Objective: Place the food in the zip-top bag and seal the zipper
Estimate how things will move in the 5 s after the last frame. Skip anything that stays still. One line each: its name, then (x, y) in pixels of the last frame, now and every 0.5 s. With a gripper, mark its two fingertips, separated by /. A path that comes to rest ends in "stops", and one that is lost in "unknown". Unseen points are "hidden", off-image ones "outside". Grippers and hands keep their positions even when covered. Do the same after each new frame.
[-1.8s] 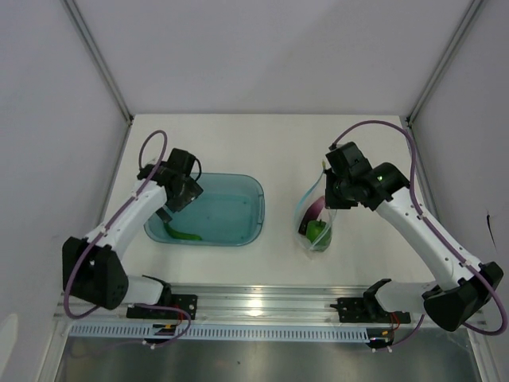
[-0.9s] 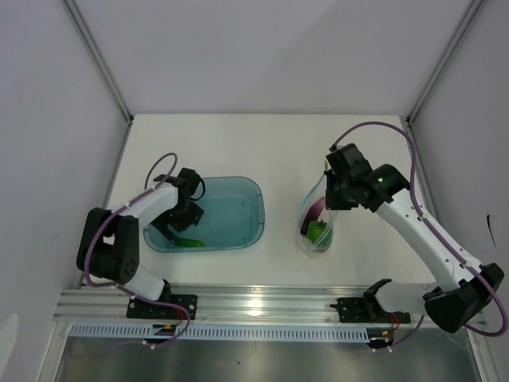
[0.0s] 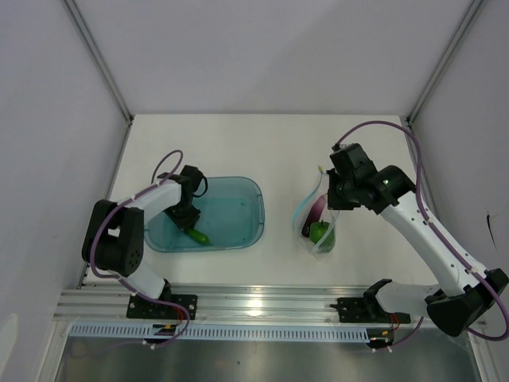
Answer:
long green chili pepper: (193, 232) (196, 202) (250, 198) (291, 197) (306, 199) (308, 210) (305, 215) (305, 215) (304, 221) (303, 222) (300, 228)
clear zip-top bag with blue zipper: (315, 216) (314, 216) (314, 216) (311, 216) (307, 216) (309, 216) (309, 215) (310, 216) (312, 220) (309, 222) (304, 224)
green bell pepper: (322, 235) (321, 236) (319, 236) (316, 236) (312, 237) (313, 236) (312, 236) (315, 237) (316, 241) (313, 243) (305, 247)
purple eggplant: (314, 215) (313, 216) (311, 216) (310, 216) (306, 218) (311, 215) (312, 213) (313, 214) (310, 219) (310, 223) (309, 226)
robot's left gripper: (186, 232)/(190, 228) (190, 197)/(195, 193) (247, 186)/(251, 188) (295, 198)/(298, 201) (307, 193)/(311, 195) (302, 204)/(315, 208) (285, 201)/(305, 213) (283, 208)/(305, 221) (300, 215)/(304, 217) (300, 212)/(300, 212) (298, 214)/(304, 218)
robot's right gripper: (330, 205)/(330, 205) (329, 205)/(329, 205) (325, 205)/(325, 205) (323, 205)/(323, 205) (320, 204)/(320, 204) (322, 202)/(322, 202) (323, 202)/(323, 202) (322, 203)/(322, 203) (317, 208)/(326, 208) (308, 217)/(319, 217) (294, 222)/(308, 221)

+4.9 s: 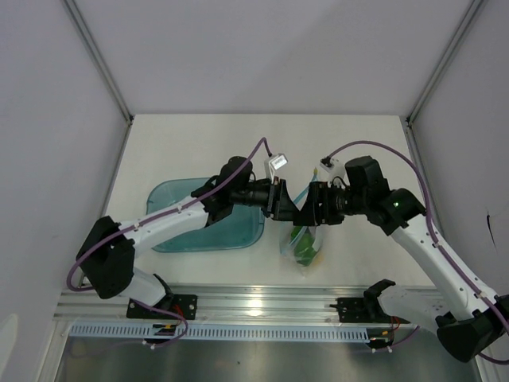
long green chili pepper: (300, 228) (300, 228) (299, 229) (299, 229) (299, 229) (300, 230) (301, 231) (298, 231) (298, 233) (289, 242) (282, 249)
clear zip-top bag with blue zipper: (304, 224) (303, 224) (301, 224) (300, 224) (300, 224) (302, 225) (304, 226) (301, 225) (297, 230) (282, 244) (270, 254)
green bell pepper: (305, 247) (305, 247) (304, 247) (303, 246) (302, 246) (303, 247) (304, 248) (297, 247) (289, 251) (272, 265) (262, 275)
purple eggplant: (309, 226) (310, 227) (311, 227) (312, 227) (313, 227) (313, 227) (315, 228) (310, 226) (310, 231) (301, 244) (294, 254)
small orange fruit: (313, 256) (313, 256) (313, 256) (313, 255) (313, 255) (314, 256) (316, 258) hidden hidden hidden (274, 290)
robot's left gripper: (298, 214)/(304, 218) (298, 217)/(302, 220) (297, 217)/(303, 219) (293, 219)/(303, 222) (292, 214)/(303, 218) (293, 214)/(305, 218) (297, 219)/(302, 220) (299, 217)/(299, 217) (295, 228)/(295, 228) (274, 241)/(274, 241) (261, 254)/(261, 254)
robot's right gripper: (294, 222)/(308, 221) (294, 219)/(306, 218) (290, 216)/(300, 215) (289, 208)/(298, 210) (289, 206)/(298, 209) (287, 202)/(295, 207) (291, 197)/(301, 204) (317, 182)/(332, 187) (324, 208)/(338, 204) (317, 222)/(328, 210) (308, 223)/(311, 205)

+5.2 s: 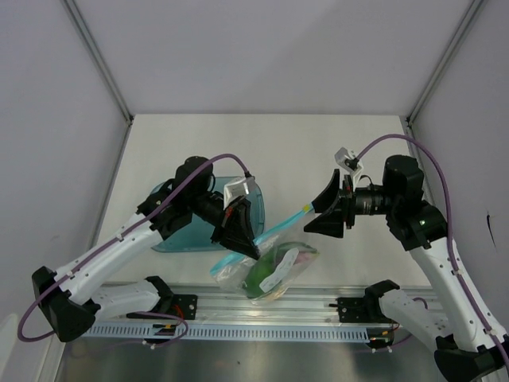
long green chili pepper: (283, 252) (286, 256) (289, 253) (293, 248) (294, 249) (294, 250) (293, 250) (293, 249) (293, 251) (295, 254) (301, 253)
clear zip-top bag with blue zipper: (267, 258) (269, 260) (271, 256) (274, 250) (275, 250) (275, 250) (274, 250) (274, 250) (275, 251) (277, 252) (282, 250)
green bell pepper: (261, 279) (262, 282) (266, 275) (271, 264) (271, 263) (271, 262) (270, 262) (269, 262) (268, 263) (269, 263) (274, 258)
small orange fruit: (274, 290) (272, 295) (277, 286) (284, 274) stops
robot's left gripper: (260, 256)/(260, 256) (261, 254)/(261, 254) (272, 238)/(271, 247) (283, 194)/(290, 214) (298, 192)/(307, 202) (300, 206)/(303, 211) (300, 209)/(302, 211) (299, 212)/(299, 212) (298, 215)/(298, 215) (299, 218)/(299, 218) (297, 213)/(297, 213)
robot's right gripper: (304, 227)/(304, 211) (293, 232)/(293, 232) (295, 219)/(295, 219) (286, 231)/(286, 231) (288, 231)/(288, 231) (287, 229)/(287, 229) (286, 228)/(286, 228) (286, 228)/(286, 228) (286, 229)/(288, 226) (289, 226)/(289, 226) (291, 217)/(291, 217)

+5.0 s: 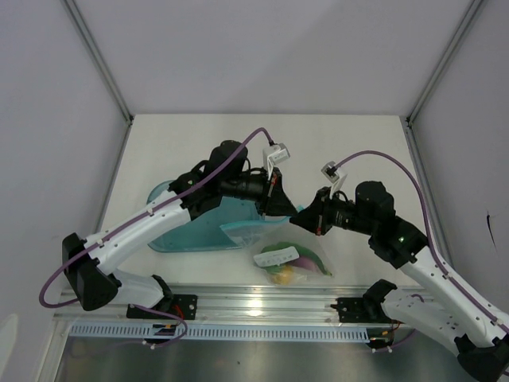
long green chili pepper: (301, 253) (315, 254) (318, 250) (308, 244) (302, 242) (312, 229) (314, 217) (291, 234) (282, 240) (275, 250) (272, 256)
clear zip-top bag with blue zipper: (281, 250) (296, 250) (299, 251) (287, 244) (280, 247) (292, 231) (302, 220) (286, 230) (280, 235) (274, 243) (270, 251)
green bell pepper: (274, 258) (291, 261) (296, 263) (280, 252) (276, 256) (285, 243) (296, 237) (278, 255) (274, 261) (270, 267) (268, 271)
purple eggplant: (302, 263) (317, 263) (322, 260) (309, 252) (305, 248) (315, 236) (322, 222) (299, 238) (290, 243) (282, 251) hidden
small orange fruit: (282, 275) (304, 277) (312, 275) (296, 262) (291, 263) (299, 252) (308, 244) (292, 266) (285, 271) (275, 279) (271, 283)
robot's left gripper: (297, 214)/(297, 214) (291, 215)/(291, 215) (284, 225)/(284, 225) (285, 221)/(285, 221) (282, 227)/(282, 227) (283, 220)/(283, 220) (272, 228)/(272, 228) (260, 243)/(260, 243) (262, 246)/(262, 246) (262, 252)/(262, 252) (261, 253)/(261, 253)
robot's right gripper: (291, 217)/(291, 217) (297, 211)/(297, 211) (286, 226)/(289, 223) (286, 229)/(287, 226) (283, 229)/(283, 229) (292, 200)/(292, 200) (319, 179)/(319, 179) (341, 171)/(341, 171) (314, 188)/(324, 182) (284, 214)/(289, 197) (268, 238)/(268, 222)

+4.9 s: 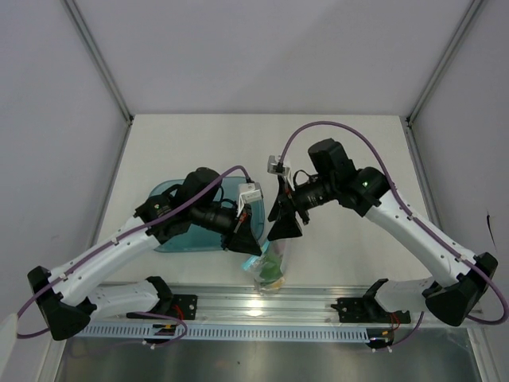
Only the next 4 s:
long green chili pepper: (273, 255) (270, 259) (270, 259) (286, 242) (300, 237) (315, 238) (330, 226) (335, 217) (335, 216)
clear zip-top bag with blue zipper: (270, 250) (269, 256) (274, 256) (286, 243) (292, 235) (309, 225) (331, 208) (335, 202) (336, 201)
green bell pepper: (269, 270) (266, 274) (263, 273) (269, 254) (278, 242) (293, 230) (313, 202) (321, 190) (321, 189)
purple eggplant: hidden hidden hidden (298, 248) (306, 248) (313, 246) (322, 232) (328, 222) (328, 221)
small orange fruit: (272, 283) (269, 287) (266, 287) (270, 269) (276, 257) (284, 246) (299, 220) (303, 211) (304, 210)
robot's left gripper: (262, 253)/(262, 253) (261, 252)/(261, 252) (259, 253)/(259, 253) (255, 242)/(255, 242) (253, 233)/(257, 239) (235, 202)/(254, 221) (228, 220)/(245, 237) (225, 224)/(241, 242) (227, 228)/(243, 244)
robot's right gripper: (268, 237)/(268, 219) (267, 246)/(267, 235) (269, 244)/(269, 243) (275, 224)/(275, 224) (287, 213)/(287, 213) (316, 197)/(316, 197) (345, 184)/(345, 184) (344, 179)/(355, 180) (344, 159)/(373, 165)

